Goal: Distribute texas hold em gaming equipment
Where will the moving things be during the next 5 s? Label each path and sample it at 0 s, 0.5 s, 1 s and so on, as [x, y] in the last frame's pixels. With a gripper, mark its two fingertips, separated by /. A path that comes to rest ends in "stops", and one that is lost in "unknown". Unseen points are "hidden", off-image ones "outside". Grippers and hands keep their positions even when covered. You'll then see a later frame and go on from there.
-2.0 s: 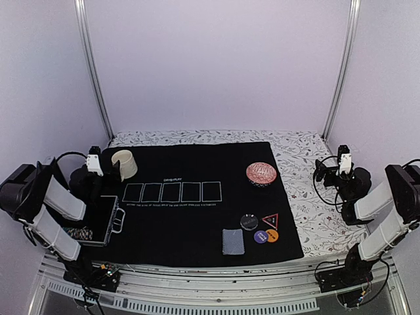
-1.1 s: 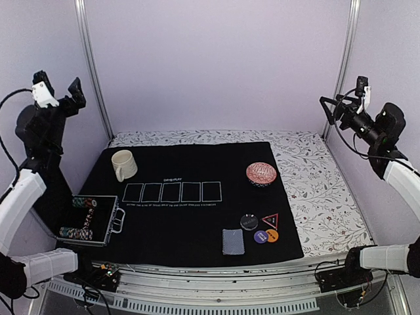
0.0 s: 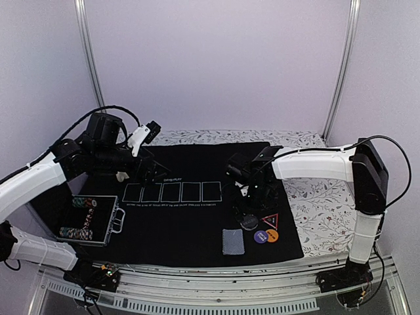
clear round dealer button: [249, 222] [249, 222] [249, 222] [248, 221] [242, 213] [232, 162] [229, 157] [219, 164] [210, 167] [204, 171] [203, 171]
right gripper: [236, 215]/[257, 213] [239, 222]/[259, 219] [241, 225]/[258, 220] [241, 224]/[256, 220] [235, 214]/[249, 211] [225, 163]/[239, 161] [223, 158]/[237, 156] [213, 165]/[227, 162] [203, 170]/[218, 166] [197, 175]/[213, 170] [221, 138]/[231, 144]

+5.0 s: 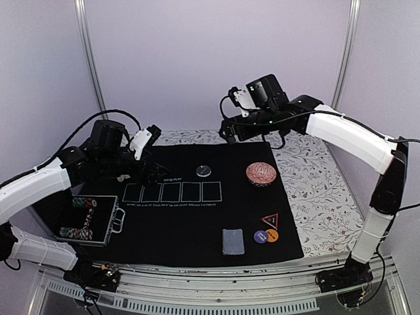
purple small blind button: [261, 236] [261, 236] [261, 236] [261, 236] [261, 236] [261, 236] [260, 235] [258, 226] [250, 207] [242, 194] [237, 192]
right gripper: [222, 136]/[232, 142] [261, 210]/[276, 207] [258, 221]/[274, 217] [255, 233]/[271, 227] [252, 242]/[269, 236] [253, 242]/[268, 235] [253, 238]/[267, 233] [251, 228]/[265, 224] [244, 210]/[257, 205] [236, 196]/[249, 192] [231, 194]/[244, 191]

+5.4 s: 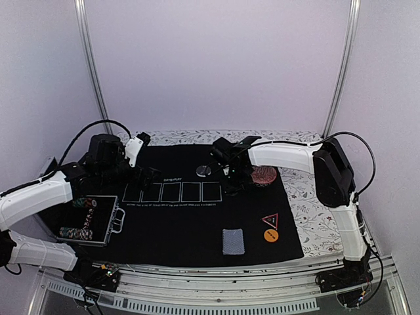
right gripper: [226, 193]/[240, 190] [225, 196]/[241, 192] [223, 196]/[242, 191] [246, 217]/[268, 212] [264, 236]/[286, 231] [264, 238]/[282, 233] [264, 239]/[279, 234] [264, 238]/[279, 233] [264, 237]/[278, 232] [264, 235]/[277, 230] [262, 232]/[278, 228]

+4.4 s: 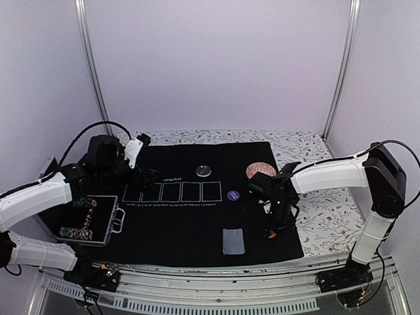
orange big blind button: [270, 233] [270, 231] [269, 232] [269, 232] [230, 230] [190, 227] [175, 227] stops
left gripper: [146, 160]/[161, 173] [146, 160]/[161, 173] [146, 160]/[161, 173] [146, 160]/[161, 173] [140, 157]/[154, 166] [133, 155]/[147, 159] [130, 154]/[144, 157] [133, 155]/[148, 158] [135, 159]/[149, 163] [115, 155]/[123, 165] [85, 187]/[100, 182]
right gripper: [264, 235]/[277, 230] [262, 232]/[278, 228] [262, 232]/[277, 228] [262, 232]/[276, 228] [224, 230]/[237, 226] [184, 227]/[197, 224] [167, 228]/[183, 223] [178, 206]/[190, 207] [217, 199]/[226, 206] [247, 203]/[255, 211] [253, 196]/[263, 204]

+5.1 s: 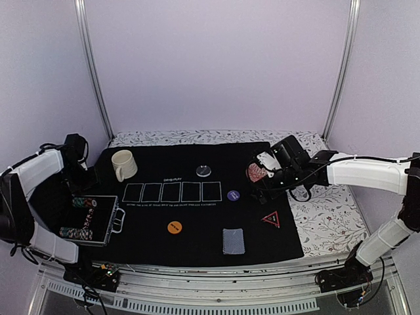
left gripper: [82, 191]/[98, 184] [78, 199]/[94, 197] [78, 199]/[94, 198] [78, 200]/[94, 198] [77, 203]/[93, 201] [78, 203]/[94, 201] [83, 201]/[99, 199] [86, 200]/[104, 198] [86, 200]/[104, 198] [87, 202]/[105, 201] [88, 204]/[100, 203]

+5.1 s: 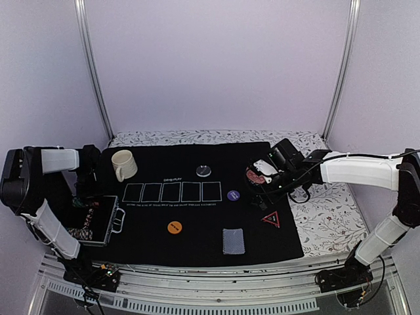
stack of red and black poker chips: [94, 204] [97, 189] [101, 173] [141, 200] [184, 231] hidden hidden hidden hidden hidden hidden
left gripper: [89, 204]/[100, 203] [92, 189]/[103, 188] [95, 175]/[106, 173] [136, 202]/[145, 198] [180, 233]/[188, 228] [185, 237]/[192, 232] stops
right gripper: [253, 202]/[264, 209] [252, 198]/[264, 205] [251, 193]/[264, 201] [233, 213]/[245, 222] [213, 235]/[223, 246] [198, 237]/[208, 248] [183, 237]/[194, 248] [179, 237]/[191, 248] [180, 236]/[191, 248] [181, 236]/[193, 247] [183, 235]/[193, 245]

